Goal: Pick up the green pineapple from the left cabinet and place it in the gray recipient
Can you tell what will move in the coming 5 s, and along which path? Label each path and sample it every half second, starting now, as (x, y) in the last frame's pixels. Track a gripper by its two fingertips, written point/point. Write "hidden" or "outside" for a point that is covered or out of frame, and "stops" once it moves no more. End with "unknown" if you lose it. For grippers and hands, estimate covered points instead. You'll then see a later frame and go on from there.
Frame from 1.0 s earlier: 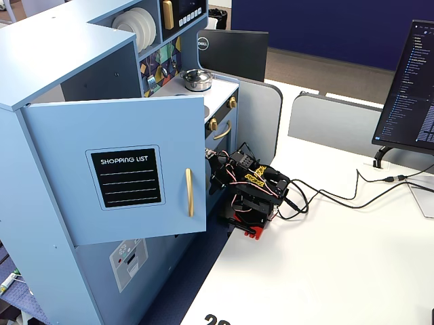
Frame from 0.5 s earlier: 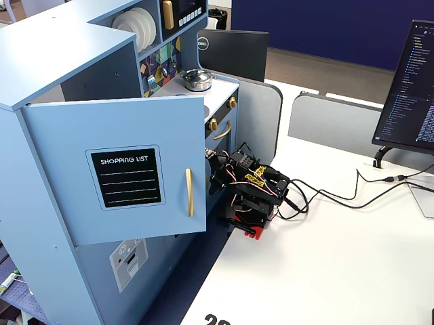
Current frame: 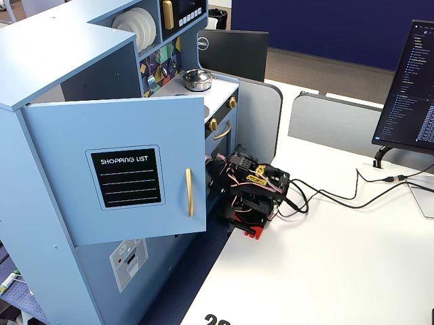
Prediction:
black robot gripper: (190, 188)/(193, 192) (183, 186)/(186, 191) (160, 172)/(165, 186) (143, 166)/(146, 183) (134, 167)/(137, 183) (131, 172)/(133, 182) (149, 164)/(151, 172) (162, 149)/(165, 154) (162, 133)/(166, 133) (161, 117)/(167, 112) (182, 132)/(186, 132)

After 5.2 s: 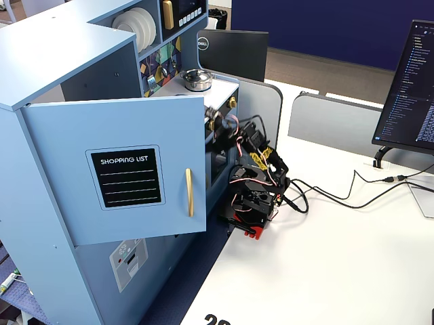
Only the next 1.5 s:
black robot gripper: (191, 138)/(194, 140) (190, 180)/(192, 183) (191, 189)/(194, 191) (194, 186)/(197, 189)

